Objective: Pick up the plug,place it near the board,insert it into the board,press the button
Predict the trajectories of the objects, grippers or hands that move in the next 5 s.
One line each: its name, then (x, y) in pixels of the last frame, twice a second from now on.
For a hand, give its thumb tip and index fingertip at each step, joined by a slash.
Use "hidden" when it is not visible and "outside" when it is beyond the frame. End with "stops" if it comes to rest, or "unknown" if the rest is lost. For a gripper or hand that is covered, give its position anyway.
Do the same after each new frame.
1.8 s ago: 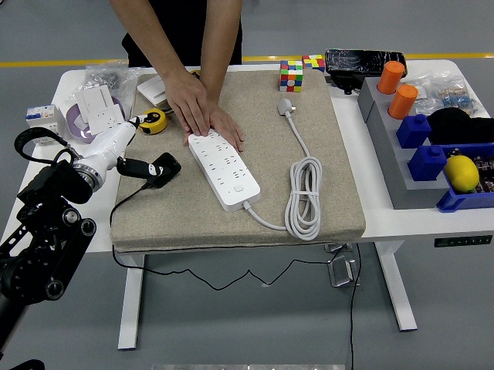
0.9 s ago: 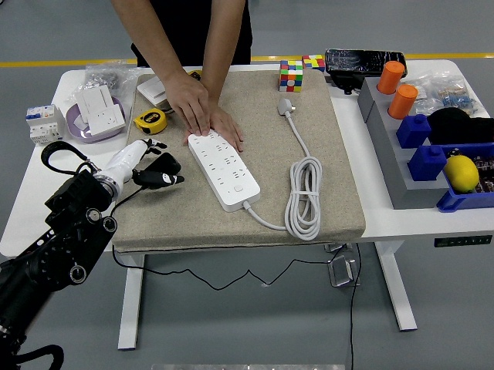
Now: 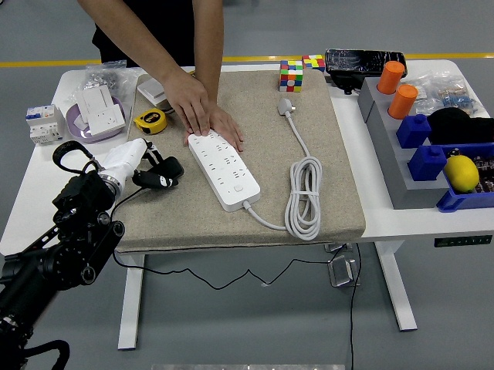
black power adapter plug: (166, 172) (165, 170) (168, 161) (199, 152) (224, 148) (219, 163) (209, 164) (203, 166) (199, 166) (197, 169) (196, 170)
white and black robot hand: (178, 182)/(162, 160) (177, 180)/(158, 162) (180, 170)/(161, 153) (210, 162)/(193, 140) (234, 160)/(219, 134) (229, 175)/(216, 151) (218, 176)/(204, 153) (212, 178)/(199, 155) (208, 177)/(195, 155) (206, 181)/(193, 157) (205, 182)/(192, 158)

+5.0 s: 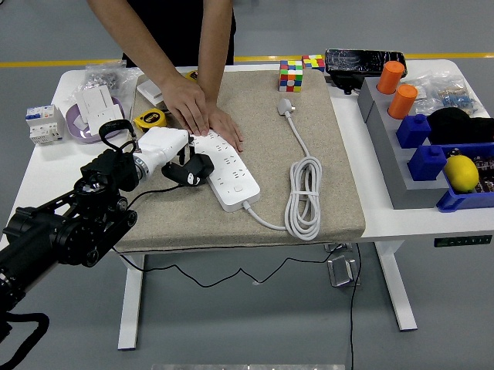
white and black robot hand: (205, 182)/(192, 158) (203, 181)/(194, 155) (199, 183)/(196, 151) (199, 184)/(196, 141) (202, 176)/(192, 128) (200, 168)/(187, 120) (193, 135)/(172, 94) (184, 97)/(160, 69) (188, 128)/(189, 111) (207, 159)/(200, 152) (210, 164)/(202, 155)

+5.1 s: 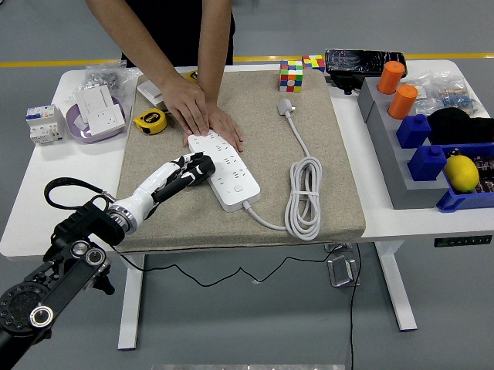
white and black robot hand: (211, 163)/(203, 155) (218, 162)/(208, 153) (227, 161)/(215, 149) (234, 161)/(220, 145) (235, 160)/(218, 135) (218, 167)/(193, 136) (210, 186)/(182, 155) (216, 199)/(188, 169) (221, 199)/(192, 168) (226, 201)/(198, 170) (227, 200)/(199, 167)

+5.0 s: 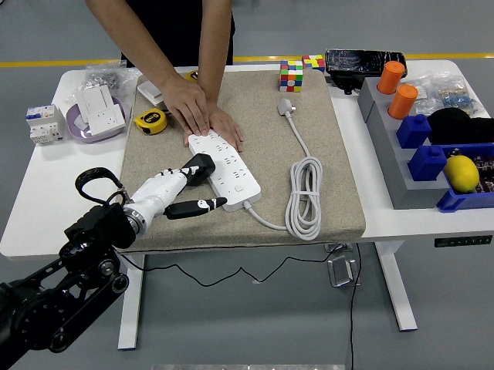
white and black robot hand: (227, 200)/(199, 167) (231, 199)/(204, 164) (234, 197)/(209, 161) (239, 196)/(218, 159) (244, 196)/(225, 157) (247, 195)/(229, 157) (245, 123)/(227, 88) (250, 167)/(251, 132) (241, 202)/(255, 175) (236, 204)/(250, 178) (229, 209)/(244, 183)

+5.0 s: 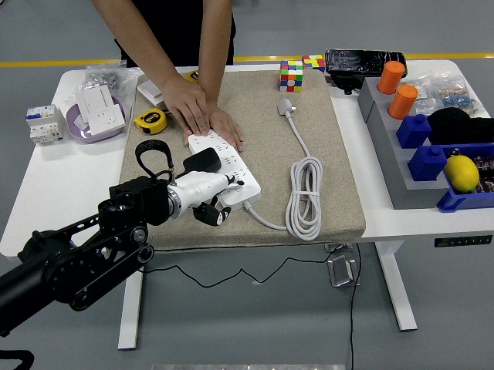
white and black robot hand: (229, 209)/(244, 183) (227, 211)/(242, 187) (227, 211)/(241, 187) (225, 213)/(241, 188) (226, 198)/(239, 175) (242, 137)/(253, 116) (228, 86)/(222, 74) (230, 92)/(204, 50) (247, 164)/(245, 105) (239, 205)/(255, 167) (230, 215)/(248, 184)

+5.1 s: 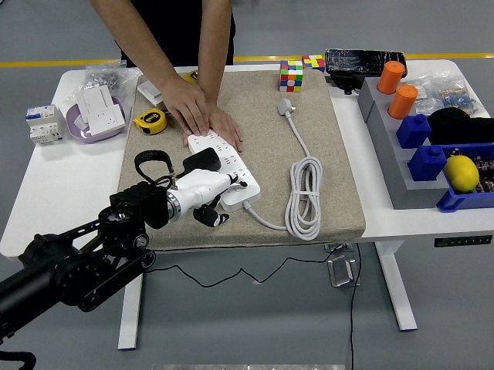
white and black robot hand: (228, 217)/(246, 185) (222, 216)/(240, 186) (221, 219)/(241, 188) (219, 214)/(238, 183) (248, 158)/(259, 123) (241, 122)/(226, 99) (239, 145)/(223, 115) (236, 164)/(221, 132) (227, 173)/(212, 141) (219, 176)/(201, 150) (215, 173)/(194, 153)

